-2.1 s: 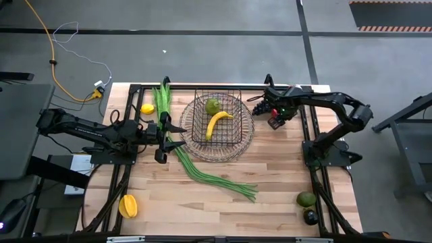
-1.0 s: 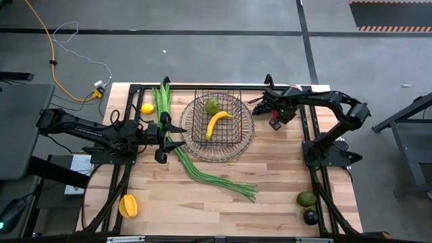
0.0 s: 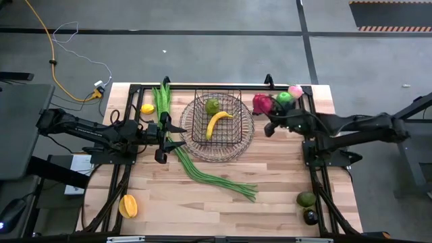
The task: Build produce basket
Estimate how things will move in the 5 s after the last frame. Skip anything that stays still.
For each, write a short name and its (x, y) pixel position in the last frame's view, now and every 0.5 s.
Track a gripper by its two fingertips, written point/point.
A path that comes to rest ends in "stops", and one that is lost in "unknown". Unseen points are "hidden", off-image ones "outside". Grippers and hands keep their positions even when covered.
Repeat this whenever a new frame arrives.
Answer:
red bell pepper: (262, 104) (247, 107) (232, 111) (220, 111) (209, 110) (206, 110) (207, 113) (209, 119) stops
yellow banana: (215, 124) (215, 124) (215, 124) (215, 124) (215, 124) (215, 124) (217, 124) (223, 125) stops
robot's right gripper: (262, 110)/(262, 110) (251, 114)/(251, 114) (239, 115)/(239, 115) (226, 112)/(226, 112) (215, 115)/(216, 114) (215, 115)/(215, 115) (216, 113)/(219, 107) (226, 116)/(228, 108) (237, 113)/(240, 106) stops

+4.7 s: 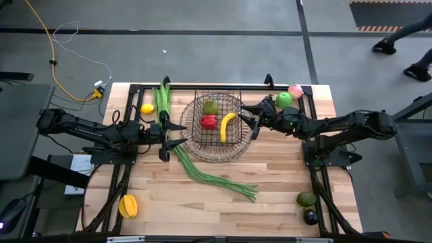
corn in green husk: (163, 110) (163, 110) (163, 110) (163, 110) (163, 110) (163, 110) (163, 110) (163, 110) (163, 110) (166, 108) (170, 94)
robot's left gripper: (187, 128)/(188, 139) (187, 128)/(188, 139) (179, 115)/(184, 122) (165, 120)/(171, 124) (162, 119)/(170, 125) (157, 124)/(168, 129) (158, 126)/(169, 129) (160, 127)/(170, 130) (160, 128)/(170, 131) (163, 126)/(166, 128) (163, 113)/(166, 114)

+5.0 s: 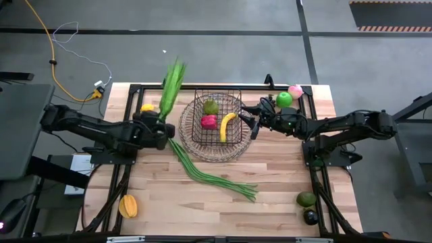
corn in green husk: (170, 94) (203, 93) (210, 96) (209, 98) (204, 101) (205, 101) (215, 111) stops
robot's left gripper: (163, 113)/(166, 114) (188, 121)/(191, 123) (203, 124)/(206, 125) (196, 127)/(199, 128) (198, 129)/(200, 130) (198, 129)/(201, 130) (199, 127)/(206, 130) (199, 126)/(206, 130) (195, 117)/(203, 124) (183, 133)/(184, 143) (178, 130)/(179, 140)

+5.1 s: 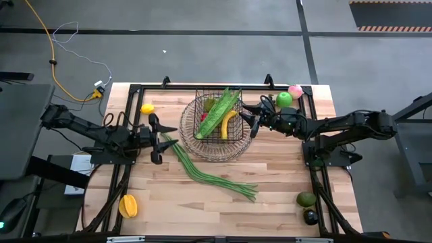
green apple: (284, 100) (284, 100) hidden hidden hidden hidden hidden hidden (248, 109) (238, 116) (231, 125)
robot's right gripper: (238, 112)/(242, 106) (254, 99)/(261, 97) (260, 97)/(267, 94) (267, 95)/(282, 92) (275, 96)/(290, 96) (276, 98)/(291, 99) (277, 98)/(291, 99) (275, 98)/(287, 97) (256, 102)/(266, 97) (234, 125)/(240, 114) (230, 134)/(235, 122)

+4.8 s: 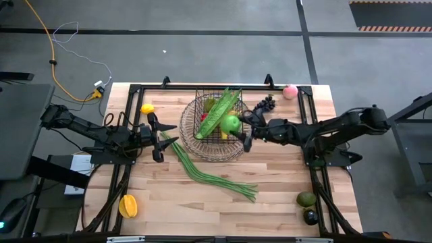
robot's right gripper: (230, 131)/(235, 120) (232, 132)/(237, 120) (233, 132)/(238, 120) (233, 132)/(238, 120) (231, 135)/(237, 120) (230, 130)/(236, 115) (230, 130)/(236, 115) (246, 97)/(261, 91) (275, 90)/(290, 93) (282, 88)/(296, 92) (282, 88)/(296, 92)

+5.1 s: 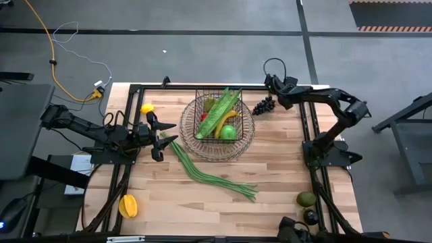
pink peach: hidden hidden hidden hidden hidden (239, 125) (232, 122) (230, 119) stops
robot's right gripper: (281, 88)/(295, 92) (282, 89)/(294, 94) (283, 90)/(291, 91) (270, 97)/(278, 94) (248, 120)/(253, 113) (244, 126)/(247, 118) (230, 126)/(234, 117) (227, 125)/(230, 114) (228, 122)/(232, 112) (226, 123)/(231, 112) (227, 128)/(231, 111)

